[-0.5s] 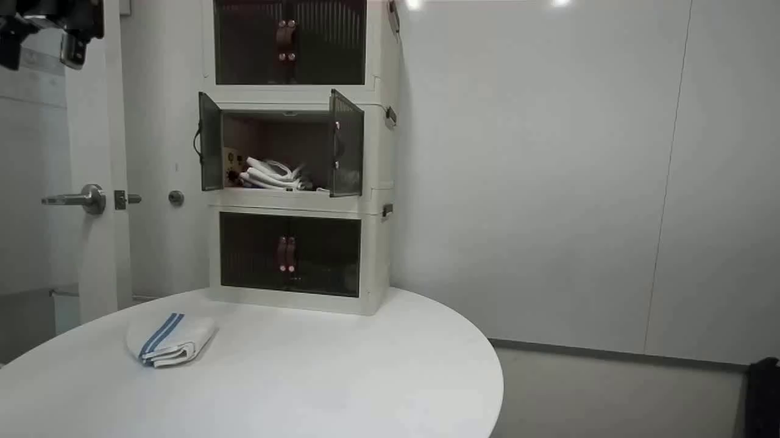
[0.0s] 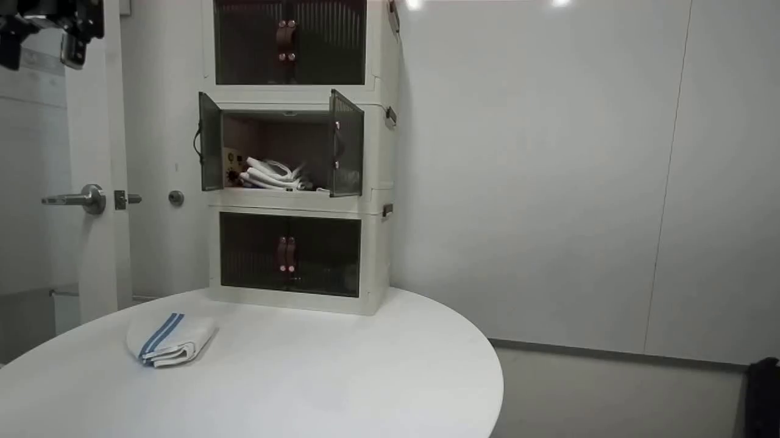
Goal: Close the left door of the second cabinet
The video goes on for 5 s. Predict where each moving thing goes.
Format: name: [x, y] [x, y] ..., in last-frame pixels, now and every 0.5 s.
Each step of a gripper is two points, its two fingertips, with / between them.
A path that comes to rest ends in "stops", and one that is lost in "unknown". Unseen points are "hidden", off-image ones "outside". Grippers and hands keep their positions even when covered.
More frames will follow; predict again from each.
gripper: [73, 68]/[14, 70] [109, 79]/[56, 83] [161, 72]/[114, 78] [195, 76]/[147, 79] [222, 90]/[177, 96] [237, 95]/[196, 104] [249, 90]/[214, 105] [242, 85]/[217, 102] [223, 80]/[211, 98] [184, 88]/[176, 101] [192, 112]/[193, 120]

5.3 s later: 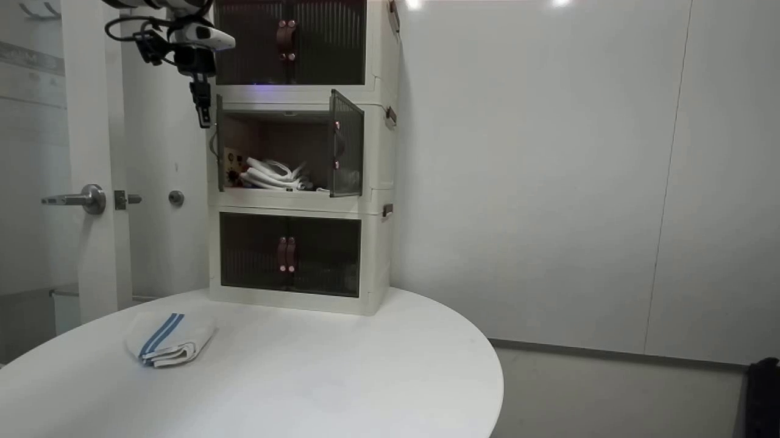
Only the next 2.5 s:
dark translucent cabinet door: [221, 144] [232, 146] [244, 148] [252, 150] stops
gripper: [210, 126]/[209, 129] [240, 125]/[232, 129] [257, 122]/[244, 128] [236, 112]/[214, 115] [191, 75]/[153, 80] [161, 48]/[110, 55]

